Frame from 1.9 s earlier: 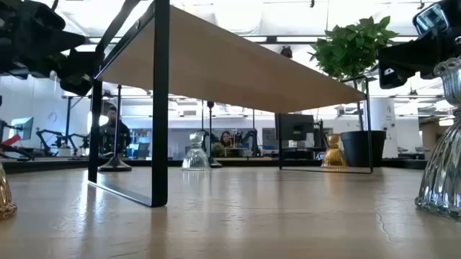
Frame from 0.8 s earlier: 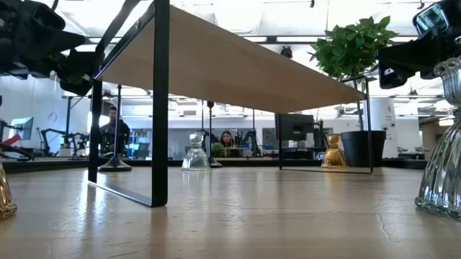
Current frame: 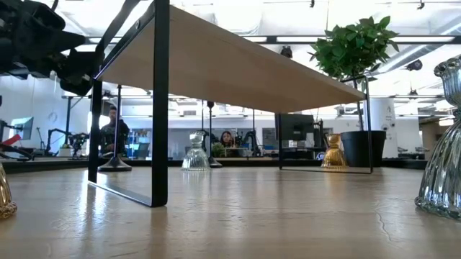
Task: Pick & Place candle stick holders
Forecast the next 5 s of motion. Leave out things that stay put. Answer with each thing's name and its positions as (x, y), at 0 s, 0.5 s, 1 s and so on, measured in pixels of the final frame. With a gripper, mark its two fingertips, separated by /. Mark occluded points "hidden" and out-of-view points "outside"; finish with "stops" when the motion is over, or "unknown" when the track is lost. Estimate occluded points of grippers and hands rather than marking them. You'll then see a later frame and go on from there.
tall black candlestick holder: (117, 117) (117, 117) (117, 117) (117, 117) (117, 117) (117, 117) (117, 117) (117, 117) (117, 117) (121, 107) (127, 95)
robot's left gripper: (95, 46)/(77, 31) (95, 46)/(77, 31) (96, 45)/(79, 30) (105, 15)/outside (111, 49)/(112, 38) (102, 84)/(109, 80) (98, 89)/(107, 89) (101, 95)/(111, 95) (109, 99)/(119, 100) (112, 102)/(122, 104) (118, 104)/(118, 104)

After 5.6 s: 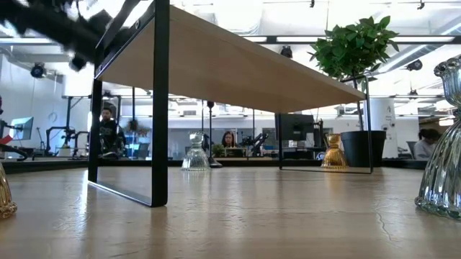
tall black candlestick holder: (134, 81) hidden (202, 19) (212, 9) (210, 14) (212, 16) (214, 18) (215, 19) stops
robot's left gripper: (138, 63)/(138, 63) (163, 1)/(163, 1) outside outside outside outside (218, 3)/(218, 3) outside (222, 4)/(222, 4) stops

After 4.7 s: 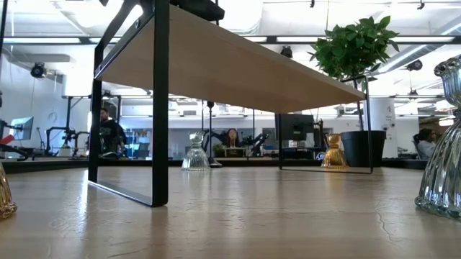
short black candlestick holder: (210, 135) (210, 135) (210, 135) (210, 135) (210, 135) (210, 135) (210, 135) (210, 135) (210, 135) (210, 125) (208, 107)
robot's left gripper: (221, 6)/(221, 6) (220, 13)/(221, 8) (219, 11)/(221, 5) (218, 15)/(222, 2) (190, 17)/outside (161, 72)/(172, 72) (182, 97)/(192, 96) (199, 115)/(210, 114) (202, 122)/(212, 122) (212, 116)/(212, 116) (199, 76)/(199, 76)

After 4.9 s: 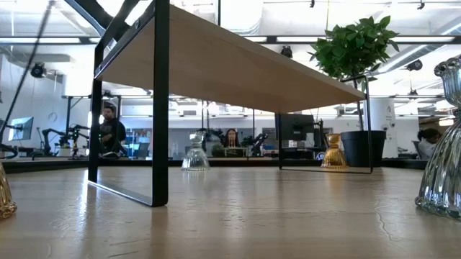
robot's left gripper: (205, 88)/(205, 88) (157, 20)/(157, 20) outside outside outside outside outside outside outside outside outside

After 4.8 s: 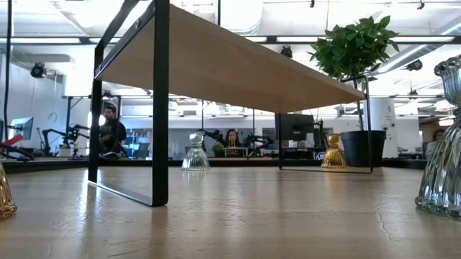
short black candlestick holder: hidden hidden (298, 3) (283, 12) (269, 21) (258, 29) (252, 35) (250, 37) stops
robot's right gripper: outside outside outside outside outside (251, 8)/(251, 8) (245, 15)/(245, 16) (244, 17)/(244, 17) (245, 18)/(245, 18) (241, 21)/(241, 21) (241, 23)/(241, 23)

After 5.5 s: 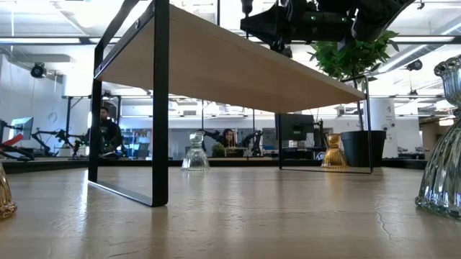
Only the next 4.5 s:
robot's right gripper: (241, 22)/(241, 25) (241, 25)/(241, 34) (262, 31)/(261, 41) (345, 5)/(341, 16) outside outside outside outside outside (427, 38)/(427, 38)

